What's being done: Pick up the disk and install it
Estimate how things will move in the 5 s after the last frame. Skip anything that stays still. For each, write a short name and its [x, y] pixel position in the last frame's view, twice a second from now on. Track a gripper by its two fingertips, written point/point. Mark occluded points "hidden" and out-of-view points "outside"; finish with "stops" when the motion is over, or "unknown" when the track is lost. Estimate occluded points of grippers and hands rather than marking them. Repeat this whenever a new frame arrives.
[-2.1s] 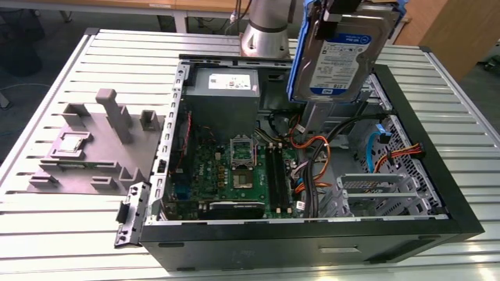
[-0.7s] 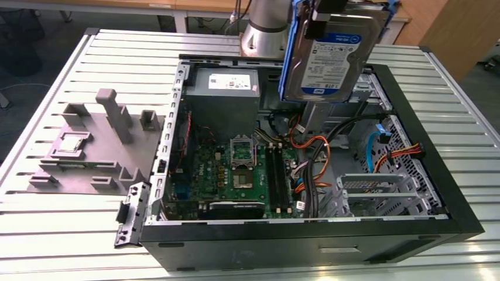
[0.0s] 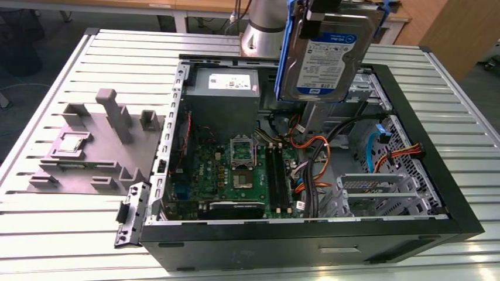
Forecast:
hard disk in blue caddy: [330, 50] [326, 49] [323, 49] [319, 49] stops
gripper: [304, 25]/[308, 36] [301, 24]/[304, 36] [297, 24]/[300, 36] [294, 24]/[297, 35] [290, 24]/[293, 35] [287, 24]/[289, 35] [287, 24]/[290, 35] [288, 24]/[291, 35] [291, 25]/[293, 36] stops

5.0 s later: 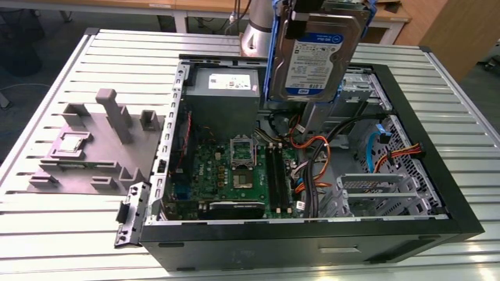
gripper: [292, 25]/[294, 37] [292, 26]/[295, 38] [292, 28]/[295, 40] [292, 28]/[295, 39] [292, 28]/[295, 40] [293, 30]/[296, 42] [282, 29]/[284, 42] stops

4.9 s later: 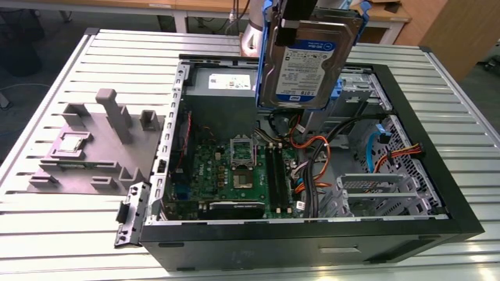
hard disk in blue caddy: [309, 57] [311, 58] [313, 59] [313, 60] [314, 60] [315, 62] [318, 64] [321, 66] [323, 68] [326, 71] [330, 78]
gripper: [282, 31]/[285, 43] [285, 31]/[287, 43] [286, 32]/[288, 45] [286, 33]/[289, 46] [286, 34]/[289, 47] [286, 34]/[289, 47] [287, 37]/[290, 50] [288, 40]/[291, 54] [296, 41]/[299, 55] [298, 45]/[301, 58] [300, 52]/[303, 67]

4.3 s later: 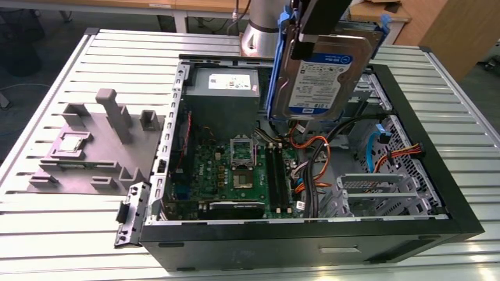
hard disk in blue caddy: [325, 69] [328, 75] [332, 82] [335, 88] [338, 95] [345, 101] [354, 105] [363, 111] [369, 118] [376, 122] [383, 125]
gripper: [298, 43]/[301, 56] [299, 49]/[303, 63] [302, 57]/[305, 72] [309, 60]/[313, 76] [311, 66]/[316, 82] [316, 75]/[320, 91] [326, 80]/[331, 97] [337, 84]/[343, 101] [341, 92]/[348, 110] [347, 98]/[354, 116] [356, 101]/[364, 119]

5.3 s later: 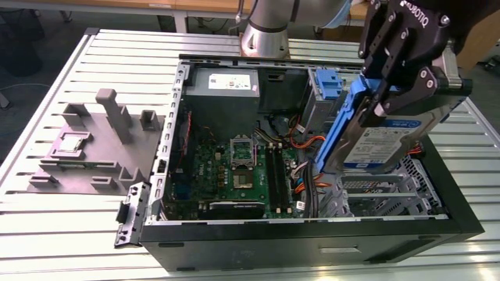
hard disk in blue caddy: [387, 126] [392, 129] [396, 132] [400, 135] [405, 138] [409, 139] [413, 141] [414, 143] [413, 146] [412, 148] [411, 150]
gripper: [362, 103]/[369, 121] [365, 108]/[373, 126] [370, 111]/[378, 129] [376, 113]/[384, 131] [381, 116]/[389, 134] [388, 117]/[397, 135] [393, 118]/[402, 137] [394, 121]/[403, 139] [394, 123]/[403, 141] [394, 125]/[403, 143] [393, 127]/[401, 145]

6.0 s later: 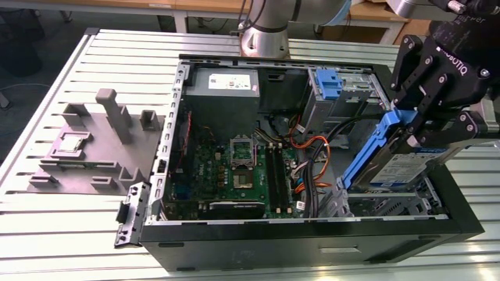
hard disk in blue caddy: [409, 153] [392, 173] [369, 200] stops
gripper: [391, 129]/[400, 147] [391, 129]/[400, 148] [388, 130]/[398, 154] [385, 136]/[394, 157] [384, 147]/[387, 155] [382, 155]/[382, 155] [378, 160]/[378, 160] [375, 163]/[375, 163] [372, 167]/[372, 167] stops

